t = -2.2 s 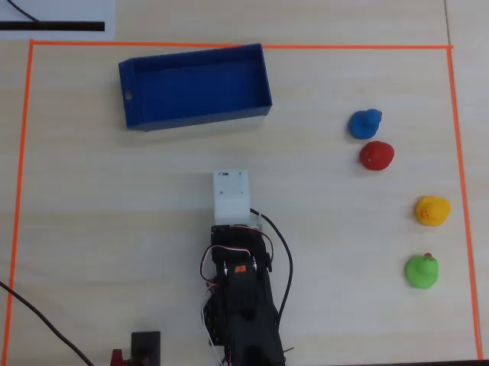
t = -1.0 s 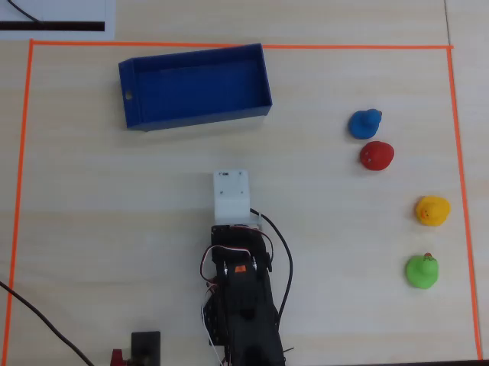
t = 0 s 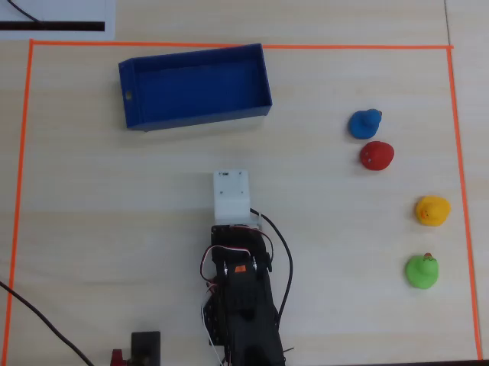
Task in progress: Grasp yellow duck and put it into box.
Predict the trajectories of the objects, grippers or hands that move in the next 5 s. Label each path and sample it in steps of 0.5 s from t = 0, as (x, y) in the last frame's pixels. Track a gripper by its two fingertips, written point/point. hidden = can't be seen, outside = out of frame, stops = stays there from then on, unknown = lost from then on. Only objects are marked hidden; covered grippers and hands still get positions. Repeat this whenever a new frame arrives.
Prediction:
gripper: (233, 227)/(233, 227) (233, 227)/(233, 227) (236, 212)/(236, 212) (282, 130)/(282, 130) (361, 148)/(361, 148) (404, 216)/(404, 216) (411, 231)/(405, 213) (420, 224)/(412, 203) (424, 221)/(415, 199) (439, 220)/(431, 198) (444, 222)/(435, 200)

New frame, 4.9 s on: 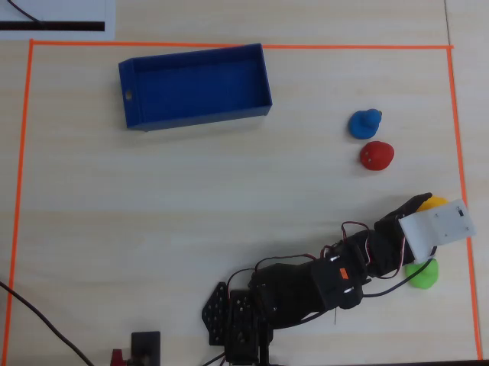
yellow rubber duck: (432, 210) (432, 210) (427, 193) (421, 171) (337, 143) (234, 112) (212, 105) (210, 103) stops
gripper: (446, 222)/(437, 200) (447, 221)/(437, 199) (447, 218)/(444, 214) (437, 179)/(435, 176) (367, 113)/(364, 110) (237, 97)/(233, 95) (215, 58)/(212, 56) (225, 82)/(222, 80) (230, 88)/(219, 80) (247, 48)/(240, 42) (255, 142)/(255, 142)

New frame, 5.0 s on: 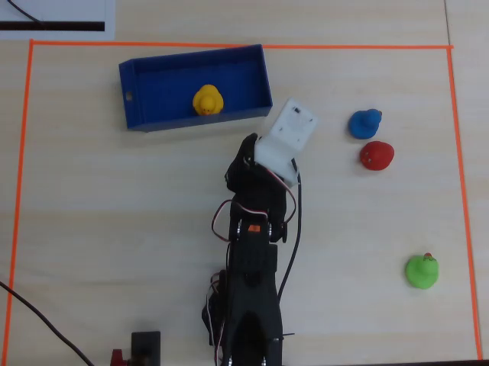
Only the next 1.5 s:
gripper: (255, 142)/(255, 142) (235, 220)/(235, 220) stops

